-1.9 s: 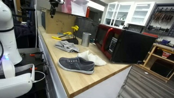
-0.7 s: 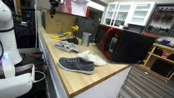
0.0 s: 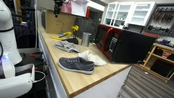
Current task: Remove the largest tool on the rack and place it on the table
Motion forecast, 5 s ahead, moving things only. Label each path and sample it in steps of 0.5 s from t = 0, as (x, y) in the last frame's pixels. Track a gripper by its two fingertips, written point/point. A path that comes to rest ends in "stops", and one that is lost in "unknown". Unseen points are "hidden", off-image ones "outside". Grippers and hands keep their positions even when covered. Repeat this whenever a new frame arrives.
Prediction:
gripper: (57, 17)/(55, 14) (64, 18)/(61, 15) (72, 18)/(68, 15) (74, 19)/(69, 18) (81, 23)/(74, 22) (81, 24)/(74, 23) (81, 24)/(74, 23) (80, 26)/(73, 24) (79, 27)/(73, 24) (80, 29)/(73, 27) (79, 28)/(74, 27)

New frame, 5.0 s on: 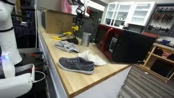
large yellow T-handle hex key: (76, 33) (76, 33) (76, 32) (76, 29) (76, 26) (78, 23) (77, 20) (73, 19) (74, 21) (76, 25) (77, 30)
gripper: (79, 28)/(74, 27) (77, 28)/(76, 27) (77, 27)/(75, 27) (76, 24)/(75, 23) (76, 20)/(74, 20) (78, 17)/(76, 17) (78, 15)/(76, 15) (73, 16)/(71, 16) (71, 20)/(69, 20) (78, 23)/(75, 23) (75, 29)/(73, 29)

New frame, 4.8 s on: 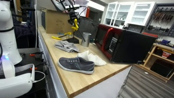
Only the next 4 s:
large yellow T-handle hex key: (79, 29) (76, 32) (73, 35) (72, 37) (70, 42) (66, 49) (64, 50) stops
gripper: (78, 26)/(75, 27) (71, 32)/(68, 31) (69, 33)/(67, 33) (71, 33)/(69, 33) (74, 33)/(69, 32) (76, 32)/(67, 31) (74, 29)/(65, 28) (75, 25)/(67, 24) (78, 24)/(71, 22)

